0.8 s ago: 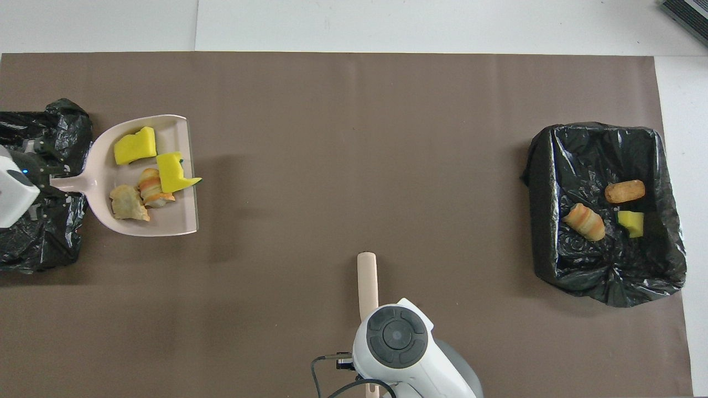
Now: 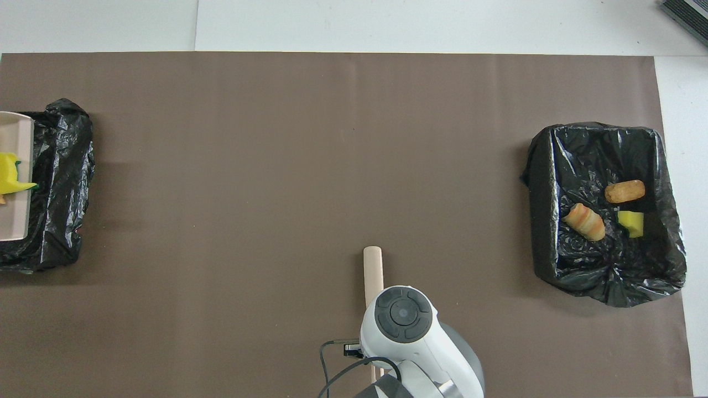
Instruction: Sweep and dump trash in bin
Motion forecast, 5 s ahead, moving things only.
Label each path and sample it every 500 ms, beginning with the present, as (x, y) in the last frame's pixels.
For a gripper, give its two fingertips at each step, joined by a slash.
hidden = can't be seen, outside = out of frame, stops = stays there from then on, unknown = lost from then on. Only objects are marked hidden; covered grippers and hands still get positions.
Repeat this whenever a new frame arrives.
pale pink dustpan: (4, 176) hidden hidden hidden hidden (96, 130) (222, 127) (299, 132) (338, 134) (357, 134) (358, 133)
pointed yellow sponge piece: (11, 174) (1, 193) (4, 173) (7, 167) (7, 167) (7, 167) hidden (7, 167) stops
robot's left gripper: outside outside outside outside outside (33, 135)/(33, 117) (180, 158)/(172, 144) (275, 170)/(261, 163) (339, 175)/(324, 173) (369, 170)/(355, 172) (372, 171)/(357, 173)
robot's right gripper: (384, 354)/(371, 354) (380, 350)/(368, 350) (390, 348)/(358, 349) (411, 305)/(368, 307) (468, 235)/(422, 232) (539, 201)/(489, 195) (640, 207)/(581, 200) outside/(646, 210) outside/(646, 211) (704, 218)/(642, 213) outside/(653, 203)

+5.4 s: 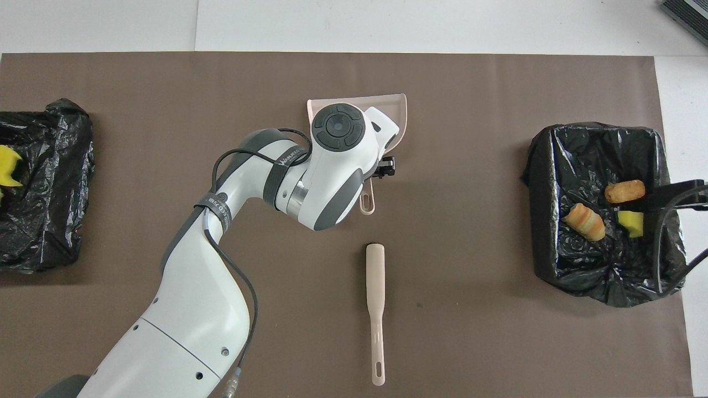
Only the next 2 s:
robot's left gripper: (379, 173)/(347, 176) (353, 158)/(308, 158) (219, 168)/(166, 162) (107, 196)/(45, 184) (77, 200)/(9, 187)

